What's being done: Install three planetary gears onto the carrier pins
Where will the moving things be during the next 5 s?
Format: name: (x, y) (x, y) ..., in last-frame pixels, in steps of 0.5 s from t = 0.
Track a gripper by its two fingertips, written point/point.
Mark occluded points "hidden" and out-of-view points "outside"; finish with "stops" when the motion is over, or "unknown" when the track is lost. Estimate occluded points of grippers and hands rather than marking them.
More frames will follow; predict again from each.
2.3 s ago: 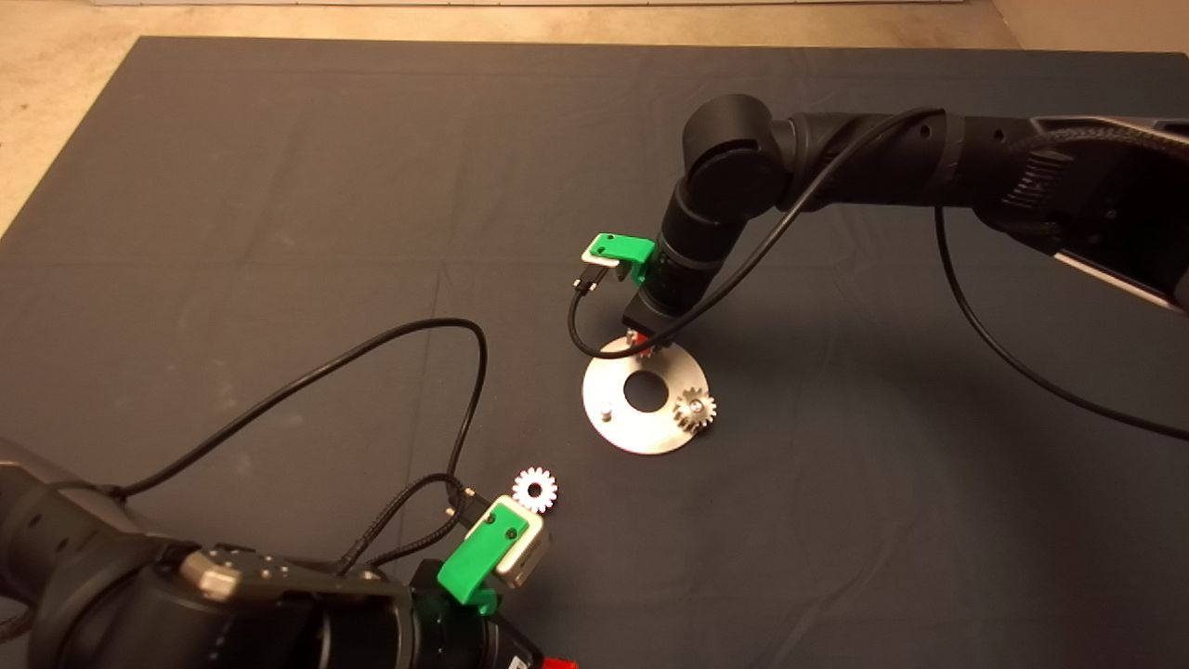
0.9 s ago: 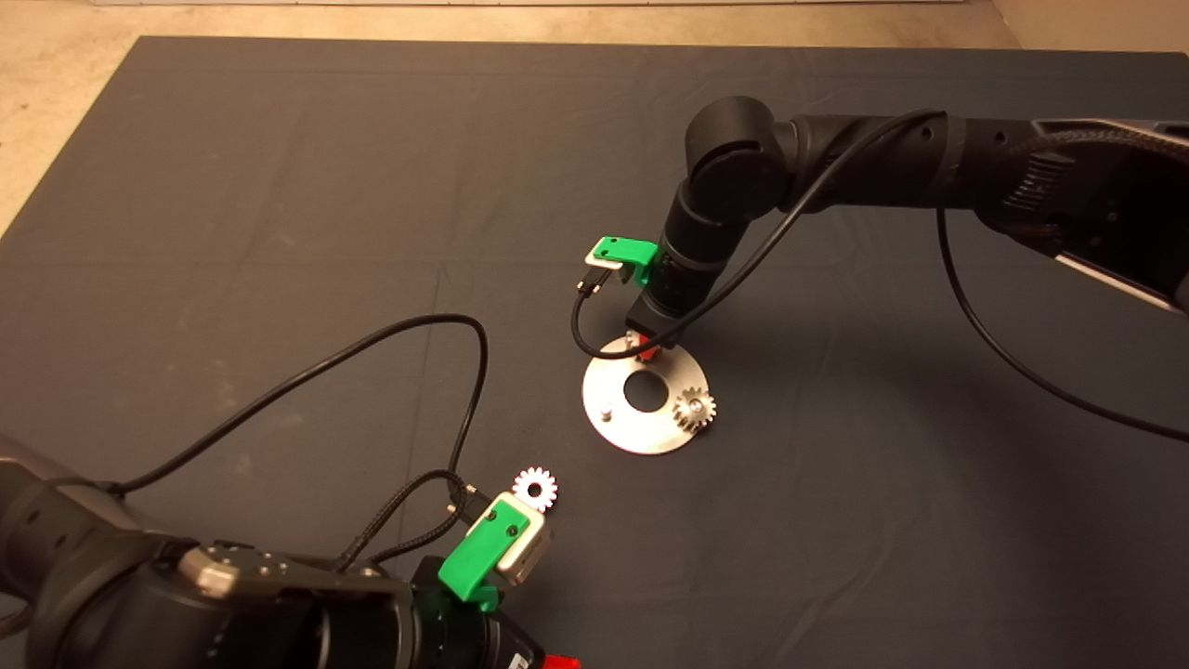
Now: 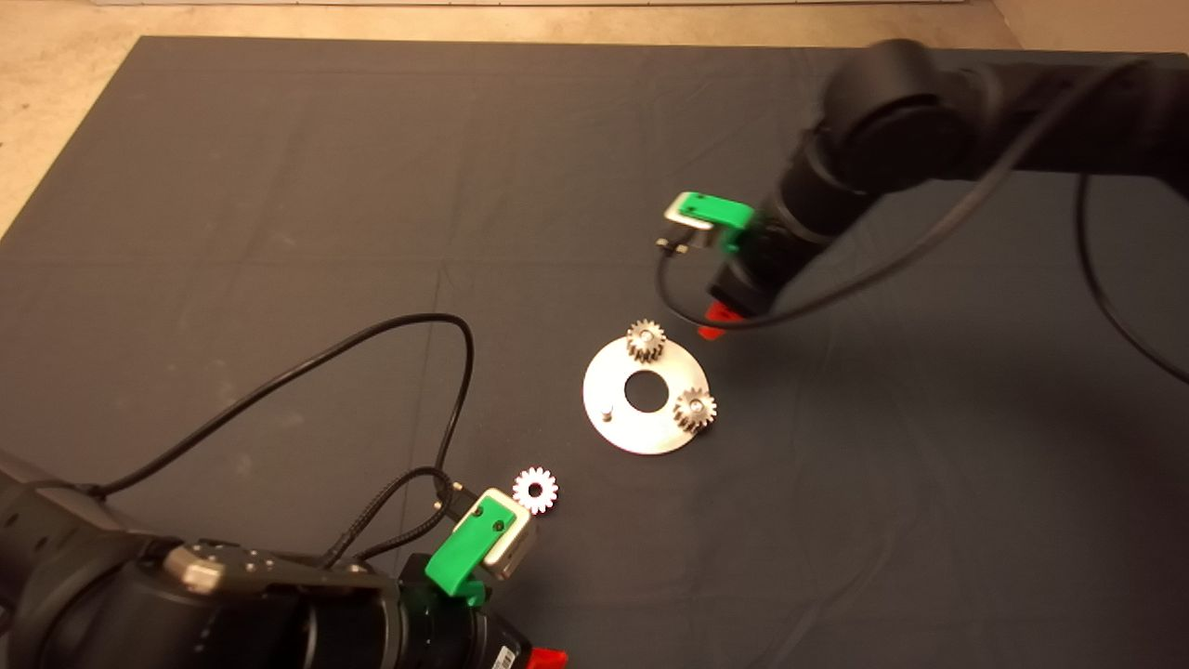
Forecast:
robot's left gripper: (490, 607)/(553, 658) (488, 569)/(549, 621) (456, 559)/(505, 628) (441, 501)/(479, 563) (444, 493)/(480, 555) (496, 487)/(533, 549) (504, 476)/(542, 531) (520, 470)/(552, 516) (526, 465)/(555, 504) (527, 470)/(551, 502) (531, 479)/(553, 508)
robot's right gripper: (710, 332)/(735, 296) (947, 484)/(977, 445) (952, 583)/(979, 538) (951, 623)/(976, 577) (950, 622)/(975, 575) (948, 630)/(972, 583) (949, 649)/(971, 600) stops

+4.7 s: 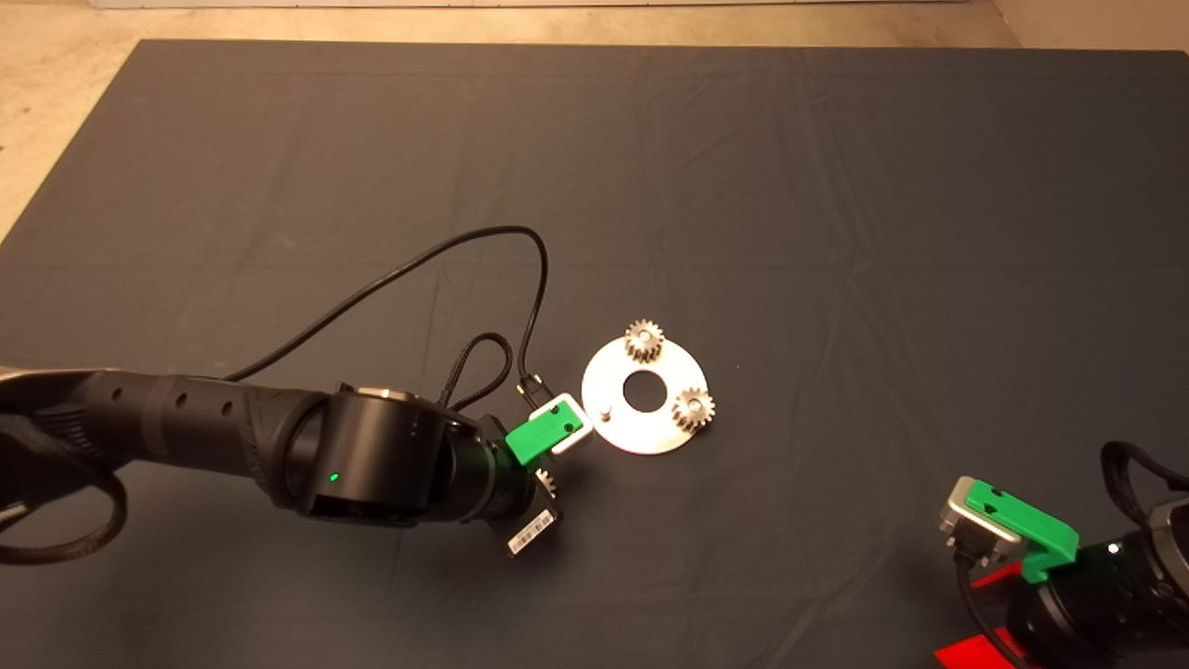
robot's left gripper: (530, 476)/(551, 505) (533, 480)/(553, 506) (533, 481)/(552, 505) (537, 491)/(552, 512) (531, 503)/(544, 521) (544, 469)/(556, 488) (602, 456)/(614, 475) (591, 421)/(603, 440) (592, 411)/(603, 429) (614, 403)/(625, 421) (616, 395)/(627, 412)
robot's right gripper: (944, 650)/(965, 600) (943, 649)/(964, 600) (943, 649)/(964, 600) (948, 649)/(969, 600) (956, 647)/(978, 599) (964, 646)/(988, 600) (979, 645)/(1005, 601) (983, 645)/(1009, 601) (983, 645)/(1008, 601) (992, 650)/(1018, 606) (1004, 664)/(1029, 618)

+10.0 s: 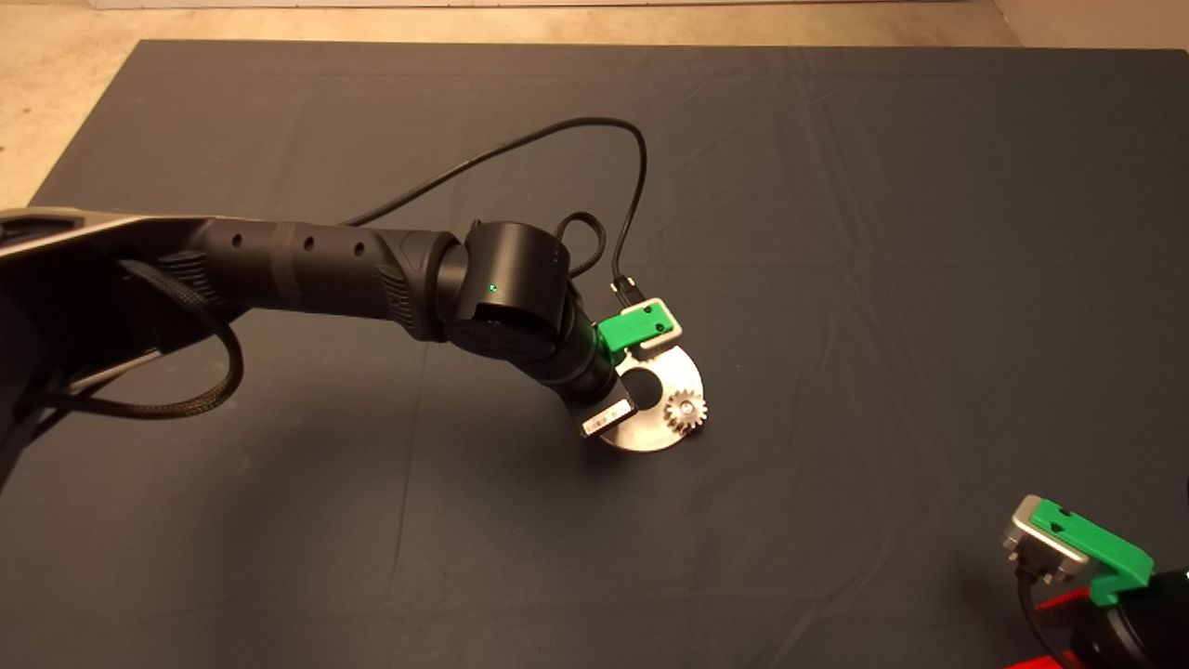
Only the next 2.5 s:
robot's left gripper: (599, 382)/(614, 406) (601, 382)/(616, 406) (592, 375)/(609, 403) (493, 497)/(517, 530) outside outside
robot's right gripper: outside/(1030, 622) outside/(1030, 622) outside/(1020, 620) outside/(854, 617) outside/(851, 645) outside

